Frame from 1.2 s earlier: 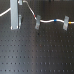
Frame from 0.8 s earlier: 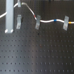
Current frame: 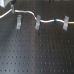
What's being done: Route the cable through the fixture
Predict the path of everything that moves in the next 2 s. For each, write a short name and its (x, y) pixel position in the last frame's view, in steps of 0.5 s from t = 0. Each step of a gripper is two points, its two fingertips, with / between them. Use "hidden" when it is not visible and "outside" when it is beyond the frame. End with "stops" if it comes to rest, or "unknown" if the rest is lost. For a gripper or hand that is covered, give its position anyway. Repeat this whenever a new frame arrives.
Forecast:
white cable with colored bands: (35, 18) (35, 19) (36, 19) stops
robot gripper: (13, 13)/(14, 12) (11, 15)/(13, 14) (11, 16)/(12, 15) (11, 16)/(12, 15) (11, 16)/(13, 15)

